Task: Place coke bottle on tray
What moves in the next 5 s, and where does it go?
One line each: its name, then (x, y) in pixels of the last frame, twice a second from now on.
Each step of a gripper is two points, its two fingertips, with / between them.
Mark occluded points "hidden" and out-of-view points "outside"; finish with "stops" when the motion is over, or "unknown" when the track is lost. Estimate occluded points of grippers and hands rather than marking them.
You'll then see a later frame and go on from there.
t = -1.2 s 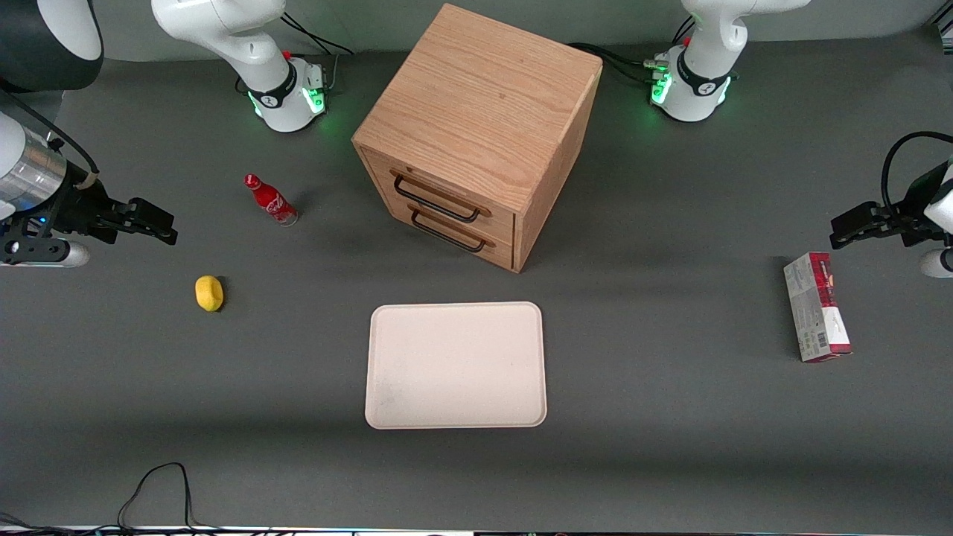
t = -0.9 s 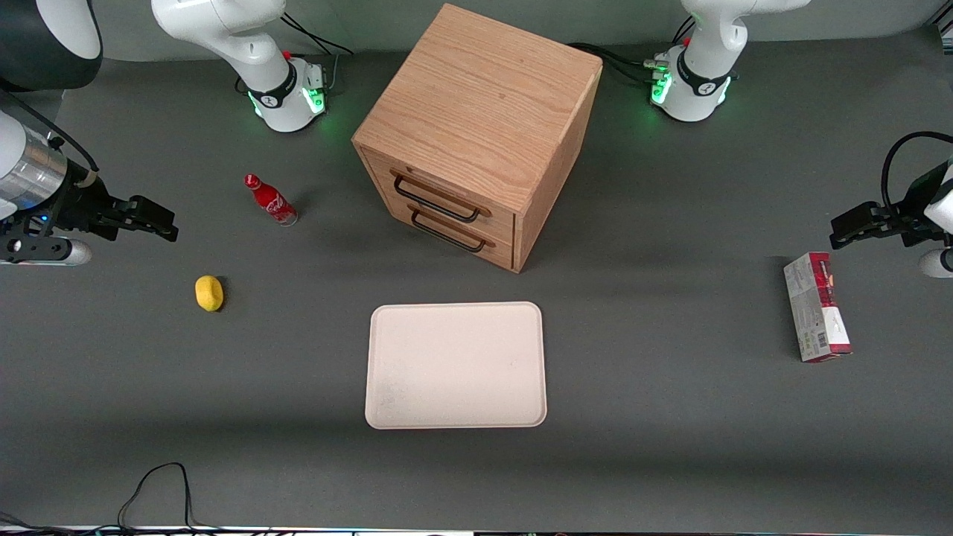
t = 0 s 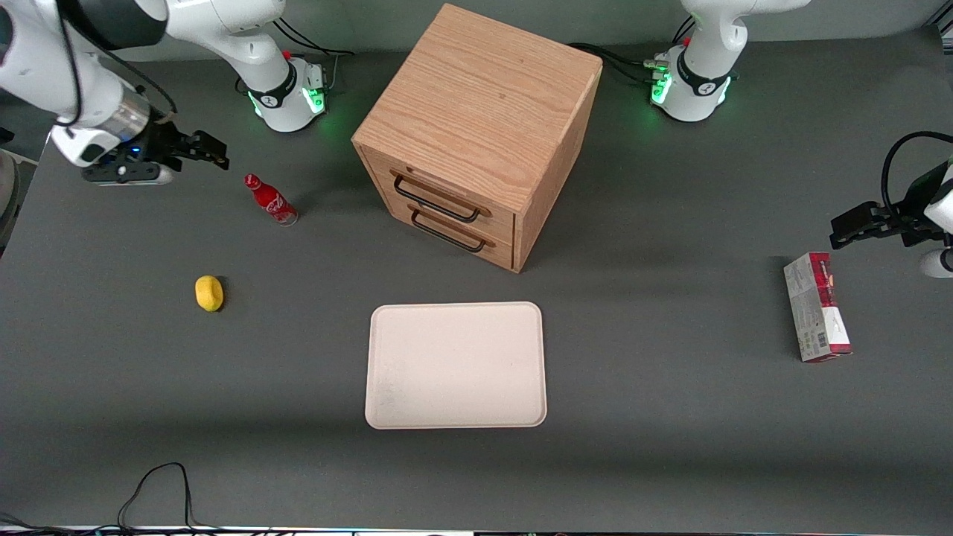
red coke bottle: (271, 199) (271, 199) (271, 199) (271, 199) (271, 200) (255, 214) (253, 250) (286, 295) (330, 339) (374, 383) (383, 392)
gripper: (184, 168)/(228, 166) (228, 178)/(266, 175) (233, 183)/(271, 180) (245, 187)/(270, 185) (252, 187)/(265, 186) (227, 194)/(241, 193) (221, 226)/(239, 224) (263, 285)/(282, 281) (347, 356)/(364, 350) (371, 376)/(386, 370) (356, 382)/(393, 369)

